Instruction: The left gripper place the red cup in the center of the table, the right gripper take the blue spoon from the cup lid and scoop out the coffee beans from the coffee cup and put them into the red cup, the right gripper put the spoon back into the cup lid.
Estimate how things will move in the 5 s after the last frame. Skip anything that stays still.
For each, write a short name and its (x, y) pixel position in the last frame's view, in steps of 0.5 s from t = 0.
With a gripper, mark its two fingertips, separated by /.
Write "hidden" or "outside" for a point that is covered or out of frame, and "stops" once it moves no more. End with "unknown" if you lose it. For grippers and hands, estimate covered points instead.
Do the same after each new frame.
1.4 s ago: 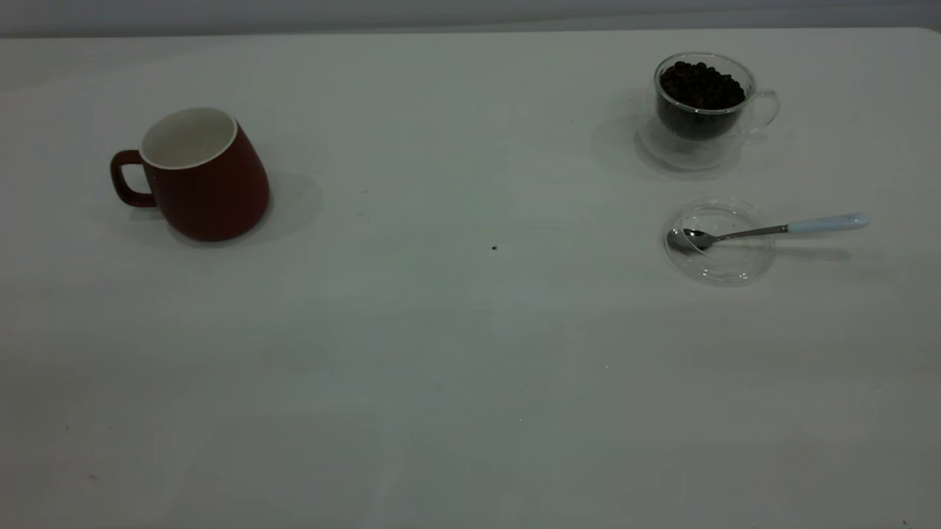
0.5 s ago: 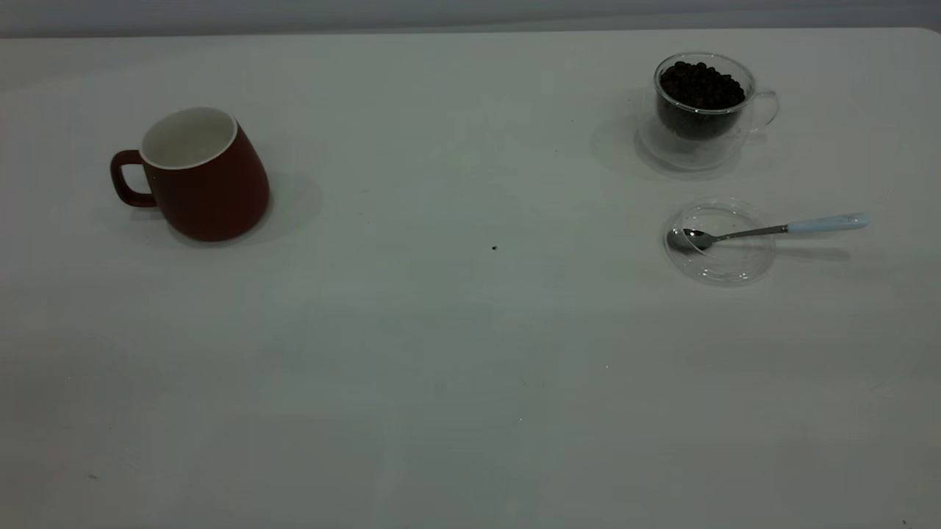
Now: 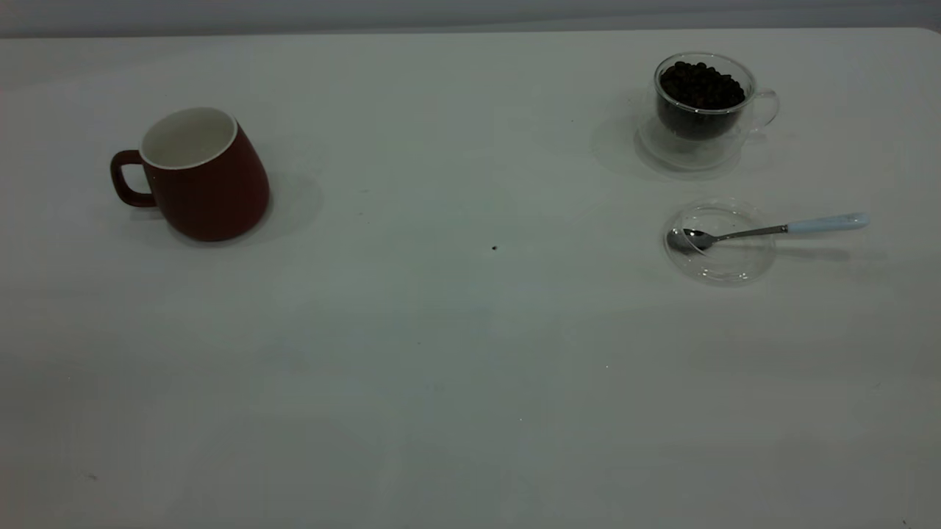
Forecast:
red cup: (198, 173) (198, 173) (198, 173) (198, 173) (198, 173) (198, 173) (198, 173) (198, 173) (198, 173) (201, 172) (219, 167)
robot's left gripper: outside outside outside outside outside outside outside/(44, 85) (32, 89)/(55, 130) (61, 121)/(79, 163) (104, 142)/(120, 185) (151, 152)/(160, 198)

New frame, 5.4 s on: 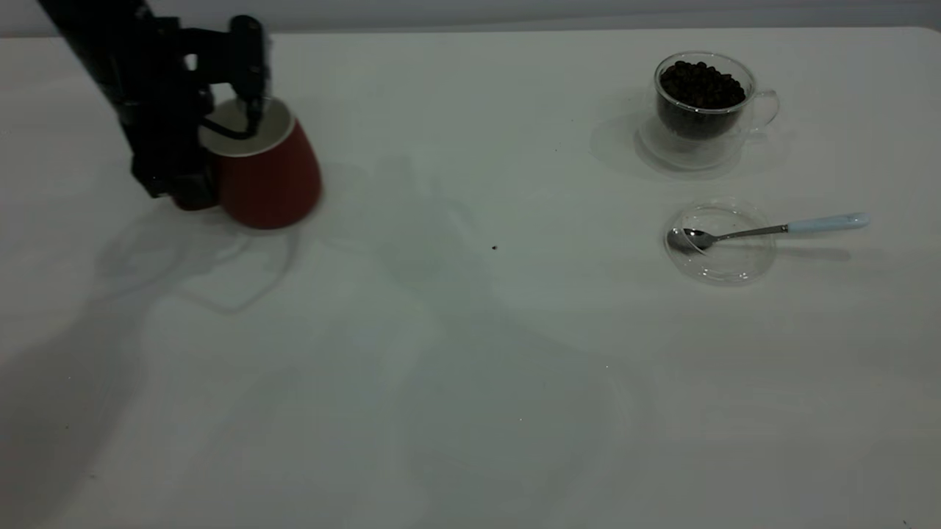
red cup: (253, 163) (325, 163) (372, 161) (398, 158) (424, 155) stops
robot's left gripper: (205, 150)/(204, 200) (285, 143)/(281, 195) (333, 139)/(335, 190) (371, 133)/(374, 185) (348, 150)/(349, 199) outside/(305, 23) outside outside outside outside outside

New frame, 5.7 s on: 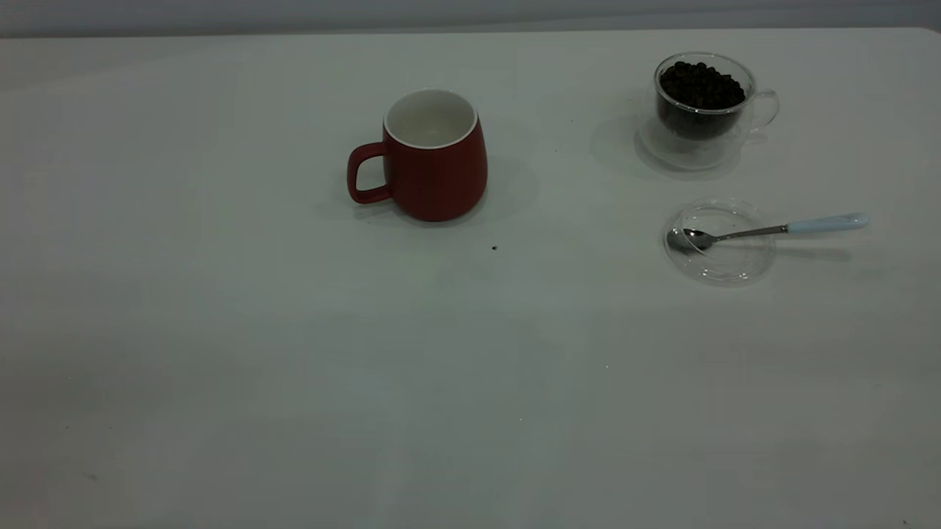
robot's right gripper: outside outside outside outside outside outside (900, 113)/outside (909, 191)/outside (924, 128)/outside (881, 194)/(911, 236) (861, 184)/(884, 227)

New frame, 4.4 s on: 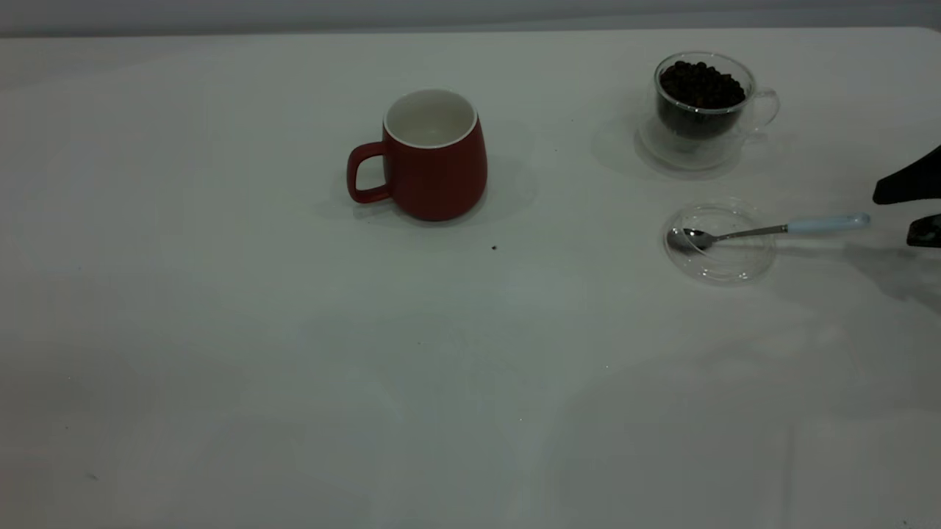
blue-handled spoon: (767, 231) (767, 231) (767, 231) (767, 231) (767, 230) (763, 227) (757, 224) (798, 129) (830, 24) (816, 18) (793, 41)
clear cup lid: (719, 242) (719, 242) (719, 242) (719, 242) (719, 242) (714, 242) (705, 239) (687, 241) stops
robot's right gripper: (883, 195)/(914, 237) (861, 184)/(885, 227) (851, 192)/(874, 234) (801, 205)/(821, 244) (796, 207)/(816, 243) (800, 215)/(811, 236) (797, 214)/(800, 221) (831, 143)/(834, 150) outside outside/(846, 5) (830, 18)/(835, 25)

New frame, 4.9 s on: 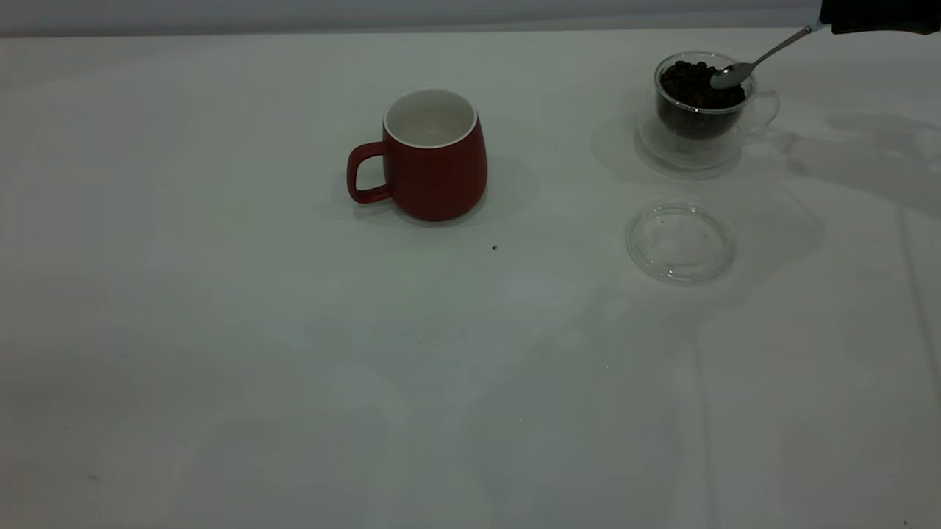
blue-handled spoon: (795, 38) (778, 58) (761, 80) (759, 84) (773, 77) (777, 73) (779, 74) (779, 70) (786, 59) (783, 55) (780, 40)
robot's right gripper: (832, 14)/(838, 20) (813, 34)/(818, 41) (794, 62)/(799, 69) (791, 67)/(795, 74) (807, 59)/(811, 67) (811, 55)/(815, 63) (819, 58)/(822, 67) (817, 54)/(820, 62) (828, 42)/(830, 51) (827, 40)/(829, 49) (825, 19)/(826, 29)

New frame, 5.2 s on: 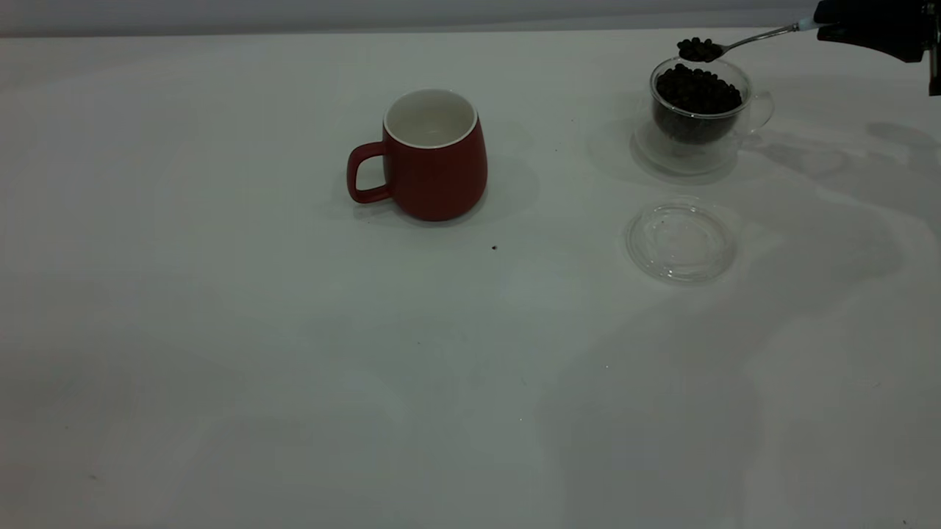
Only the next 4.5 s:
blue-handled spoon: (779, 32) (776, 32) (696, 28) (615, 26) (522, 59) (504, 76) (547, 55) (616, 15) (765, 49) (808, 141)
robot's right gripper: (825, 17)/(826, 28) (822, 17)/(824, 27) (755, 5)/(756, 15) (657, 8)/(659, 18) (553, 44)/(557, 53) (532, 61)/(538, 66) (535, 13)/(542, 15) outside (851, 5)/(858, 12) (841, 131)/(845, 138)

